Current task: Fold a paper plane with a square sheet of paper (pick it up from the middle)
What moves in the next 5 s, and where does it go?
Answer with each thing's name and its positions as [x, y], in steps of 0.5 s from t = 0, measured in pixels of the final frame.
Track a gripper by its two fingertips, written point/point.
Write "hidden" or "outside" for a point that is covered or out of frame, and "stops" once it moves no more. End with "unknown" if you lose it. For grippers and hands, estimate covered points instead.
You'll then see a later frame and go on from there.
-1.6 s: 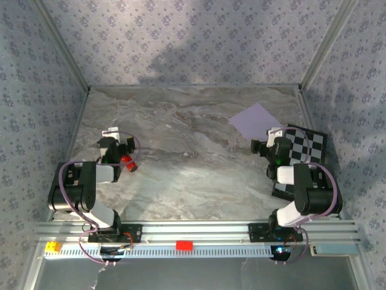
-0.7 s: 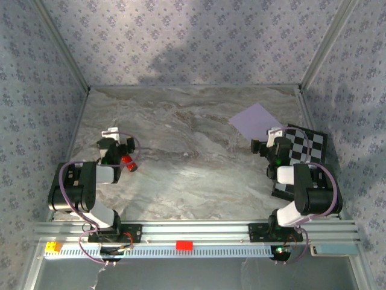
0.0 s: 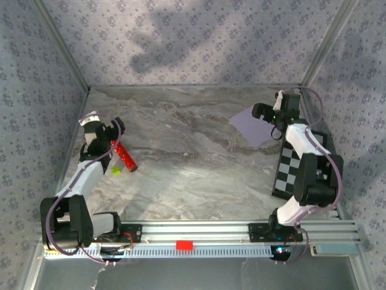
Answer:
purple square sheet of paper: [257, 125] [245, 129] [232, 132] [215, 142] [198, 159] [197, 161] [196, 162] [193, 163] [191, 165] stops
robot's left gripper: [97, 131]/[116, 121] [115, 140]/[130, 129] [125, 144]/[140, 134] [131, 149]/[146, 140] [132, 154]/[146, 143] [133, 161]/[148, 152] [133, 159]/[148, 151] [134, 161]/[148, 153] [144, 170]/[157, 162] [171, 159]/[188, 156] [180, 162]/[197, 162]
robot's right gripper: [256, 110]/[274, 116] [247, 116]/[262, 127] [241, 120]/[255, 129] [206, 146]/[221, 145] [192, 165]/[205, 160] [204, 161]/[221, 162] [200, 155]/[215, 158] [198, 162]/[213, 166] [195, 154]/[211, 160] [230, 150]/[247, 159] [227, 154]/[244, 161]

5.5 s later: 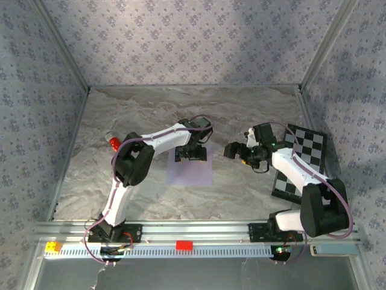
purple square sheet of paper: [190, 165] [190, 165] [190, 165] [190, 165] [190, 165] [190, 165] [189, 165] [190, 164] [206, 154] [209, 154] [207, 158]
robot's left gripper: [182, 161]/[200, 161] [182, 162]/[199, 162] [181, 160]/[199, 160] [182, 162]/[199, 162] [182, 162]/[199, 162] [181, 161]/[198, 161] [181, 162]/[198, 161] [185, 161]/[196, 161] [201, 151]/[207, 150] [206, 153]/[211, 150] [196, 158]/[205, 154]
robot's right gripper: [225, 154]/[242, 161] [225, 155]/[241, 161] [224, 155]/[240, 161] [224, 155]/[240, 162] [224, 154]/[240, 160] [221, 154]/[237, 160] [221, 154]/[237, 161] [221, 154]/[238, 160] [233, 144]/[249, 153] [227, 143]/[240, 151] [219, 149]/[232, 156]

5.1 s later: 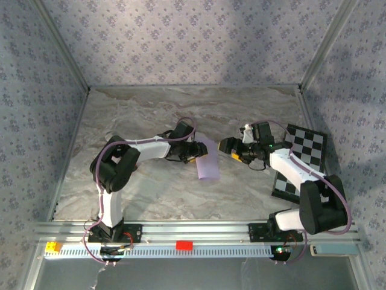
purple square sheet of paper: [207, 159] [205, 159] [203, 160] [203, 160] [203, 160] [203, 161] [201, 161] stops
robot's left gripper: [196, 158]/[205, 154] [190, 157]/[200, 153] [189, 158]/[198, 155] [189, 158]/[198, 155] [189, 158]/[198, 156] [188, 157]/[200, 155] [184, 155]/[196, 151] [187, 161]/[197, 158] stops
robot's right gripper: [219, 148]/[231, 155] [218, 149]/[229, 156] [216, 152]/[226, 157] [216, 154]/[223, 159] [212, 162]/[214, 163] [211, 167]/[211, 167] [207, 171]/[208, 172] [208, 171]/[208, 171] [211, 161]/[213, 163] [226, 159]/[228, 161] [226, 159]/[228, 161]

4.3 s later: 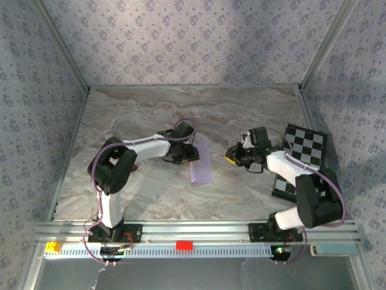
robot's left gripper: [188, 161]/[196, 159] [188, 161]/[196, 159] [188, 161]/[196, 159] [187, 161]/[196, 159] [187, 161]/[196, 159] [187, 161]/[196, 159] [187, 161]/[196, 159] [188, 161]/[198, 158] [191, 153]/[194, 151] [198, 157]/[199, 157] [194, 163]/[195, 162]
robot's right gripper: [225, 156]/[227, 158] [226, 159]/[228, 161] [226, 159]/[228, 161] [226, 159]/[228, 161] [224, 162]/[226, 164] [213, 161]/[213, 161] [206, 161]/[206, 161] stops

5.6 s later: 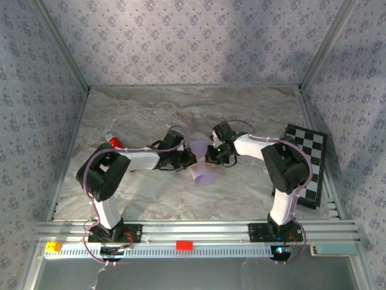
robot's left gripper: [196, 163]/[197, 162] [195, 168]/[196, 167] [197, 170]/[199, 169] [193, 174]/[195, 173] [199, 169]/[200, 169] [197, 177]/[199, 176] [196, 178]/[198, 177] [196, 180]/[198, 180] [194, 185]/[196, 184] [189, 170]/[191, 169] [192, 157]/[194, 156]

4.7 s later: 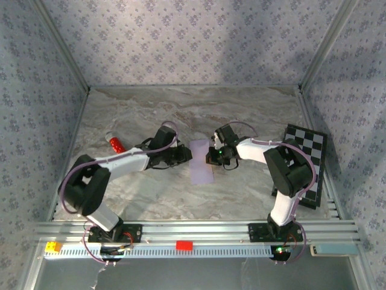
robot's left gripper: [190, 159]/[192, 157] [192, 156]/[194, 155] [190, 157]/[192, 156] [193, 149]/[195, 148] [191, 149]/[194, 148] [192, 147]/[194, 146] [190, 145]/[192, 144] [183, 138]/[185, 137] [193, 137]/[195, 136] [194, 154]/[197, 153] [199, 150]/[201, 149]

